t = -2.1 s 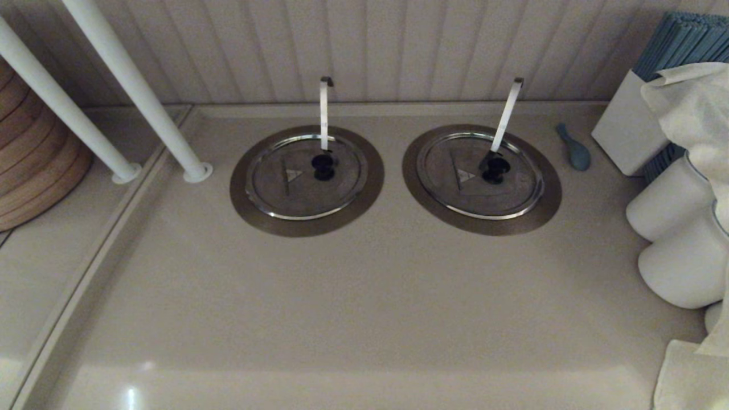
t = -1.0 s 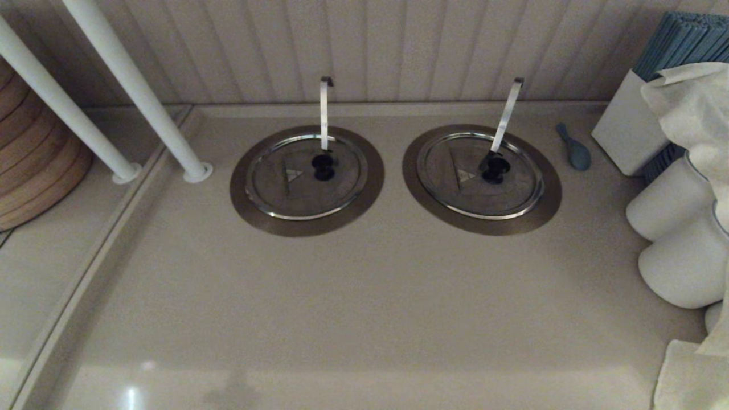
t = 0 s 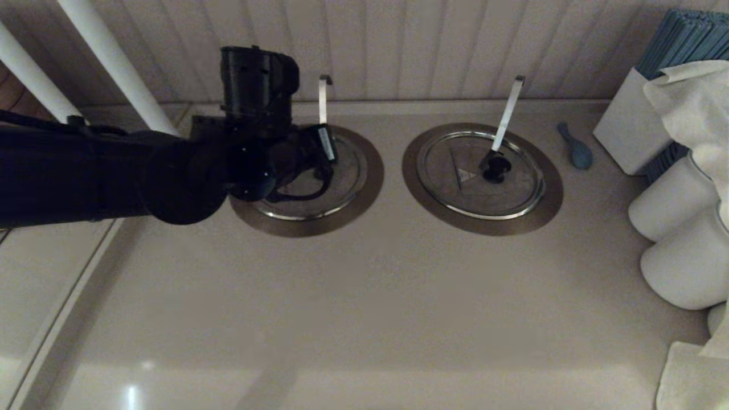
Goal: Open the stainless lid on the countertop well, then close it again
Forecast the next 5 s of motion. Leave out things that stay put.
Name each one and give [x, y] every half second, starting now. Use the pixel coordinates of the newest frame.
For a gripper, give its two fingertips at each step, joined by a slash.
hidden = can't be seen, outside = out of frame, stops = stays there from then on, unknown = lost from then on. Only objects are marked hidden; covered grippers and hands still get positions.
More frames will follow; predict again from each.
hinged stainless lid with black knob: [311, 171] [311, 171] [311, 171] [311, 171] [311, 171] [303, 171] [289, 171] [278, 171] stops
steel ladle with hooked handle: [325, 129] [325, 129] [325, 129] [325, 129] [325, 129] [316, 129] [303, 129] [292, 129] stops
robot's left gripper: [309, 147]/[311, 146] [329, 158]/[331, 158] [328, 172]/[330, 172] [324, 164]/[325, 164] [323, 159]/[325, 159] [322, 162]/[324, 162] [324, 163]/[325, 164] [315, 171]/[317, 171] [298, 173]/[299, 173] [289, 164]/[295, 165] [274, 158]/[309, 157]

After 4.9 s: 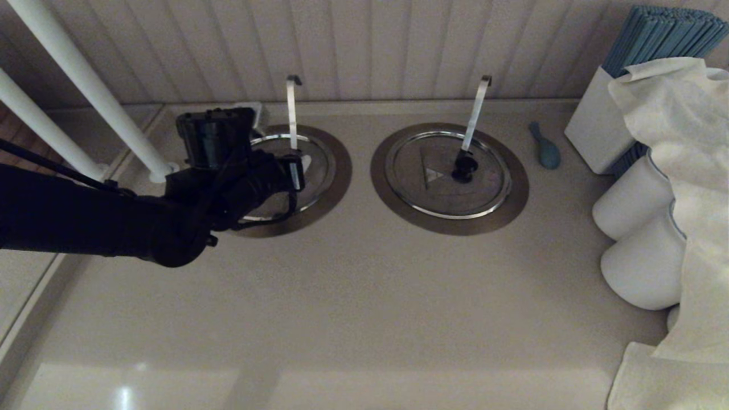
hinged stainless lid with black knob: [278, 171] [278, 171] [278, 171] [278, 171] [278, 171] [278, 171] [278, 171] [278, 171] [275, 166] [271, 163] [265, 161]
robot's left gripper: [278, 161]/[307, 161] [268, 160]/[310, 159] [266, 164]/[312, 163] [265, 168]/[313, 166] [258, 162]/[306, 159] [259, 166]/[307, 163] [252, 162]/[300, 159] [250, 163]/[298, 160] [246, 156]/[296, 152] [237, 149]/[287, 144] [218, 136]/[271, 130]

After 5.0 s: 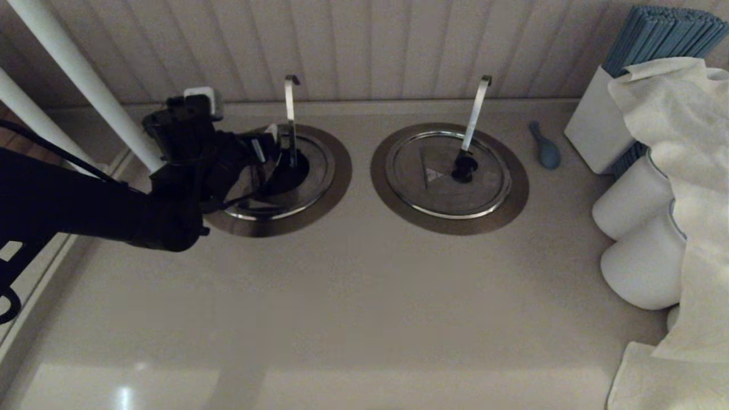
hinged stainless lid with black knob: [265, 161] [272, 166] stops
robot's left gripper: [218, 136]/[271, 130] [203, 124]/[258, 117] [224, 133]/[277, 126] [247, 152]/[298, 149] [257, 163]/[307, 164] [251, 162]/[302, 162] [240, 153]/[292, 152] [254, 160]/[305, 162] [257, 165]/[308, 169] [250, 164]/[301, 167] [243, 159]/[295, 161]

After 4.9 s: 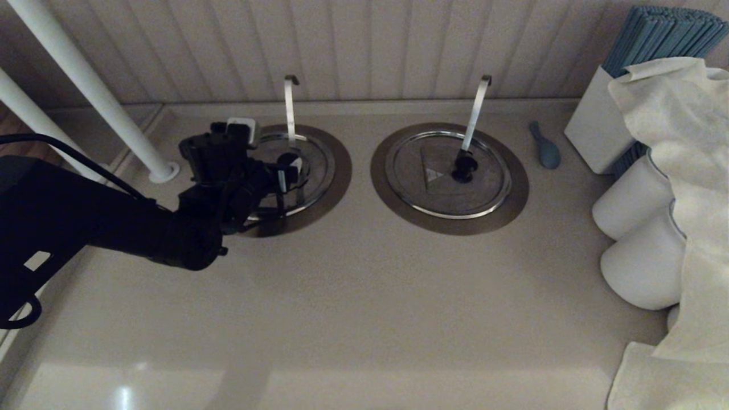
hinged stainless lid with black knob: [276, 169] [272, 165] [269, 162] [266, 161] [261, 159] [248, 158] [243, 157] stops
robot's left gripper: [244, 160]/[295, 162] [236, 154]/[289, 156] [224, 144]/[278, 145] [218, 140]/[273, 140] [205, 133]/[261, 133] [181, 125]/[239, 124] [148, 107]/[210, 103] [146, 89]/[209, 77] [202, 98]/[261, 84] [246, 117]/[304, 106] [244, 133]/[302, 128]

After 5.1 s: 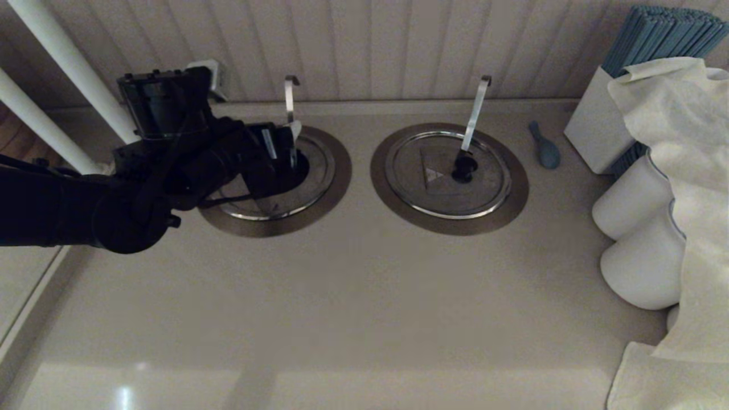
hinged stainless lid with black knob: [236, 158] [220, 170] stops
steel ladle with hooked handle: [292, 129] [292, 129] [292, 129] [292, 129] [292, 129] [292, 129] [292, 129] [296, 129] [291, 129] [282, 127] [272, 125]
robot's left gripper: [241, 132]/[298, 127] [224, 123]/[283, 117] [239, 129]/[294, 119] [268, 121]/[321, 112] [287, 133]/[335, 125] [285, 136]/[330, 127] [286, 142]/[329, 133] [293, 141]/[321, 135] [298, 128]/[301, 127] [290, 129]/[292, 129] [283, 133]/[286, 132]

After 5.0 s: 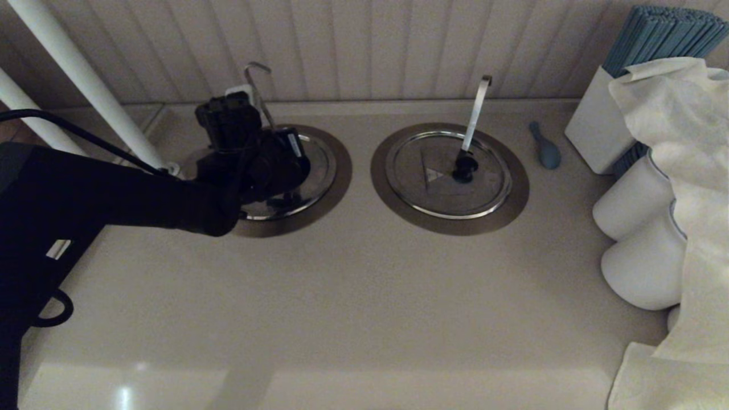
steel ladle with hooked handle: [272, 125] [269, 118] [266, 111] [265, 110] [267, 113] [268, 116] [270, 117] [271, 117] [272, 118] stops
robot's left gripper: [283, 133]/[286, 132] [278, 127]/[280, 126] [276, 109]/[279, 109] [270, 122]/[273, 121] [261, 105]/[264, 105] [275, 119]/[278, 118] [265, 131]/[268, 131] [273, 124]/[276, 124] [283, 131]/[286, 131] [276, 140]/[279, 141] [276, 129]/[279, 129]

